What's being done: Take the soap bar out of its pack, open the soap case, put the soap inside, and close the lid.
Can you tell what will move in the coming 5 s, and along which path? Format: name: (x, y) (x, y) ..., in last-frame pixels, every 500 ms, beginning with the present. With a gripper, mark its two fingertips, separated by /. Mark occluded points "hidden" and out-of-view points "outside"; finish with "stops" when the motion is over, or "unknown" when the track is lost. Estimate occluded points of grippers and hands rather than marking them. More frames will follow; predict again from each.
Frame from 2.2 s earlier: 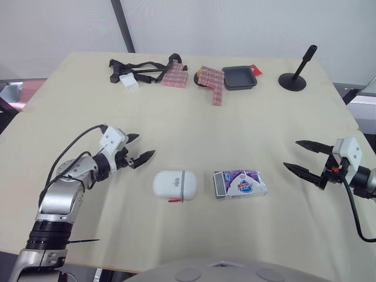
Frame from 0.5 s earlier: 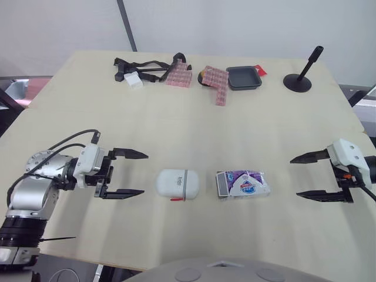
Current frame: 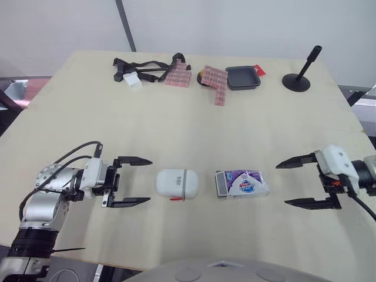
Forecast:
purple and white soap pack: (241, 184) (241, 184) (241, 184) (241, 184) (248, 177) (255, 170) (265, 168) (275, 167) (295, 165) (315, 141) (329, 136)
green soap bar: hidden hidden hidden hidden hidden (244, 170) (249, 169) (254, 167) stops
left gripper: (153, 163)/(151, 199) (156, 161)/(156, 195) (159, 164)/(159, 199) (159, 164)/(159, 199) (158, 163)/(158, 198) (156, 163)/(157, 198) (156, 162)/(157, 197) (156, 162)/(157, 196) (158, 163)/(158, 198) (160, 163)/(160, 197) (161, 161)/(161, 195)
right gripper: (276, 167)/(284, 202) (258, 166)/(264, 197) (253, 163)/(259, 194) (249, 167)/(256, 197) (261, 164)/(264, 189) (273, 161)/(272, 180) (283, 159)/(282, 176) (292, 157)/(293, 174) (313, 156)/(315, 172) (339, 144)/(329, 155) (346, 146)/(330, 150)

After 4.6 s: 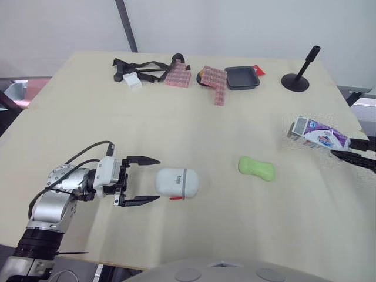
purple and white soap pack: (319, 135) (332, 137) (338, 139) (337, 141) (335, 144) stops
left gripper: (161, 162)/(160, 197) (161, 160)/(162, 194) (161, 160)/(162, 193) (161, 159)/(162, 193) (162, 158)/(163, 192) (165, 160)/(163, 194) (169, 164)/(164, 198) (171, 168)/(166, 200) (173, 171)/(168, 203) stops
right gripper: (344, 142)/(331, 151) (347, 147)/(330, 149) (350, 145)/(334, 151) (328, 140)/(313, 154) (306, 136)/(292, 157) (289, 152)/(283, 182) (277, 183)/(283, 221) (276, 184)/(282, 222) stops

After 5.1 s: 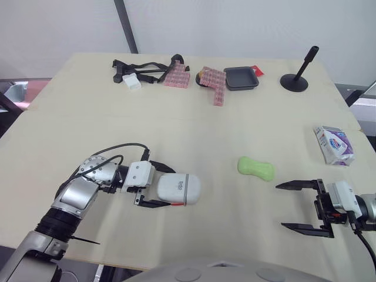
white soap case body with red tab: (173, 189) (178, 180) (184, 171) (196, 164) (214, 158) stops
white soap case lid: (194, 189) (200, 180) (205, 171) (218, 164) (237, 158) (236, 158) (235, 159) (236, 157) (240, 158) (260, 160) (287, 162)
left gripper: (176, 173)/(171, 204) (181, 165)/(178, 195) (186, 157)/(185, 185) (199, 149)/(199, 178) (216, 143)/(216, 173) (215, 143)/(216, 173) (213, 143)/(214, 174) (213, 142)/(214, 173) (215, 142)/(216, 173) (215, 143)/(215, 174) (214, 145)/(216, 175)
right gripper: (275, 187)/(281, 224) (271, 180)/(275, 212) (268, 174)/(270, 199) (252, 167)/(255, 183) (229, 161)/(233, 163) (229, 160)/(233, 162) (230, 159)/(233, 161) (231, 157)/(234, 160) (235, 158)/(237, 160) (256, 159)/(258, 161) (281, 161)/(283, 164)

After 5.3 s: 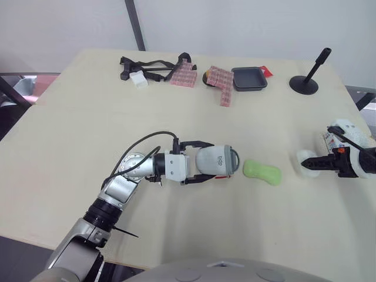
white soap case body with red tab: (214, 160) (214, 162) (214, 162) (213, 162) (205, 165) (197, 167) (194, 164) (192, 161) (197, 160) (204, 160) (208, 158)
white soap case lid: (308, 164) (313, 172) (308, 164) (309, 164) (308, 163) (307, 162) stops
grey ribbed soap tray: (221, 160) (220, 162) (220, 162) (220, 162) (212, 165) (204, 167) (200, 164) (197, 162) (202, 161) (208, 161) (212, 160)
left gripper: (214, 145)/(216, 175) (214, 146)/(216, 176) (214, 146)/(216, 176) (213, 146)/(216, 176) (206, 151)/(207, 180) (199, 152)/(199, 181) (196, 149)/(196, 178) (194, 147)/(192, 174) (198, 146)/(195, 172) (203, 146)/(200, 171) (207, 144)/(203, 169)
right gripper: (301, 164)/(304, 166) (305, 171)/(308, 172) (299, 163)/(305, 166) (295, 156)/(304, 161) (267, 160)/(271, 182) (248, 163)/(246, 196) (266, 171)/(258, 202) (267, 181)/(261, 214) (266, 183)/(261, 216) stops

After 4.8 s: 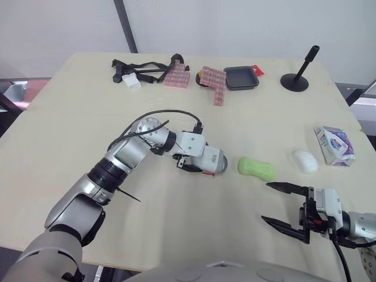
white soap case body with red tab: (207, 159) (208, 156) (208, 154) (200, 153) (192, 154) (183, 154) (180, 156) stops
grey ribbed soap tray: (211, 161) (213, 158) (218, 158) (219, 159) stops
left gripper: (207, 145)/(203, 170) (208, 142)/(204, 166) (207, 140)/(203, 164) (200, 140)/(197, 165) (192, 140)/(189, 165) (184, 140)/(182, 166) (182, 143)/(179, 169) (181, 143)/(178, 169) (176, 148)/(175, 175) (170, 155)/(172, 183) (163, 161)/(169, 190)
right gripper: (266, 184)/(261, 216) (264, 185)/(260, 218) (263, 186)/(259, 218) (266, 180)/(260, 209) (270, 172)/(261, 198) (274, 164)/(262, 187) (273, 169)/(262, 195) (272, 172)/(262, 199) (268, 165)/(259, 192) (263, 155)/(255, 181) (257, 145)/(251, 171)

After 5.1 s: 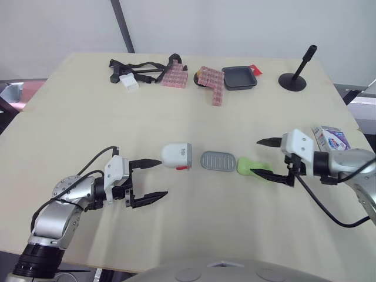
green soap bar: (257, 169) (257, 169) (257, 169) (255, 167) (247, 157) (239, 151) (227, 155) (219, 159) stops
left gripper: (162, 162)/(168, 192) (167, 168)/(172, 200) (172, 174)/(176, 209) (176, 179)/(179, 215) (176, 176)/(180, 212) (175, 174)/(180, 208) (173, 170)/(180, 203) (172, 167)/(181, 199) (174, 167)/(182, 199) (175, 163)/(183, 194) (170, 139)/(179, 165)
right gripper: (256, 143)/(250, 169) (254, 147)/(248, 173) (253, 152)/(246, 176) (250, 154)/(244, 177) (244, 147)/(239, 166) (237, 142)/(232, 159) (226, 146)/(222, 162) (217, 149)/(213, 166) (215, 149)/(211, 169) (217, 153)/(216, 178) (230, 177)/(229, 209)

